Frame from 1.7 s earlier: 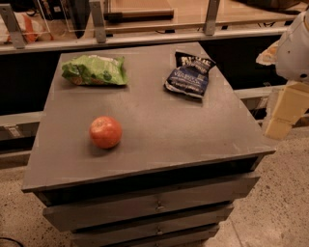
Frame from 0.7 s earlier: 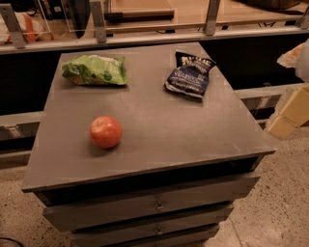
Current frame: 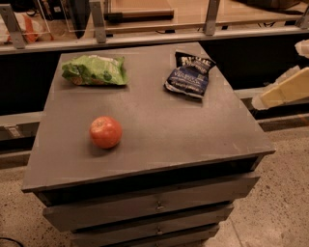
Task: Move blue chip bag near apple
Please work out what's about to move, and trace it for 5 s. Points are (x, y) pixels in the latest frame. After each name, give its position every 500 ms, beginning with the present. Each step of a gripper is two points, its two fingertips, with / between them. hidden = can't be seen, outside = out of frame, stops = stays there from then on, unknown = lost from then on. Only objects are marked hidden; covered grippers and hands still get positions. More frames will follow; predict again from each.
robot gripper: (254, 104)/(296, 46) (236, 97)/(281, 53) (222, 95)/(264, 58) (221, 91)/(265, 57) (217, 89)/(265, 56) (210, 87)/(262, 56) (204, 87)/(252, 58) (200, 89)/(241, 59) (197, 94)/(231, 58) (194, 91)/(226, 57) (191, 91)/(220, 58)

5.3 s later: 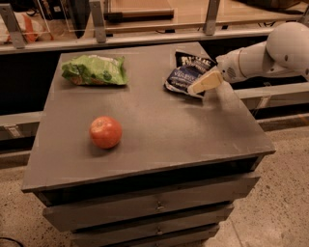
blue chip bag: (190, 75) (187, 75) (186, 72) (185, 69) (187, 64) (186, 62) (176, 66) (174, 69) (167, 76) (154, 83) (138, 91)
robot gripper: (189, 91)/(217, 59) (186, 92)/(208, 65) (185, 89)/(202, 70) (186, 85)/(196, 74) (190, 79)/(197, 70) (192, 75)/(199, 65) (186, 77)/(192, 65) (186, 80)/(191, 68) (179, 86)/(185, 73) (168, 93)/(174, 79) (151, 101)/(157, 87)

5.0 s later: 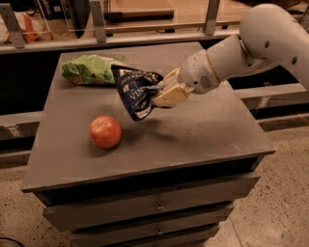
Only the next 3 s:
blue chip bag: (138, 91) (131, 94) (127, 96) (124, 97) (125, 109) stops
robot gripper: (151, 101)/(157, 87) (145, 104)/(151, 90) (141, 107)/(146, 93) (138, 107)/(144, 93) (136, 115)/(138, 94) (146, 122)/(149, 81) (157, 121)/(160, 73)

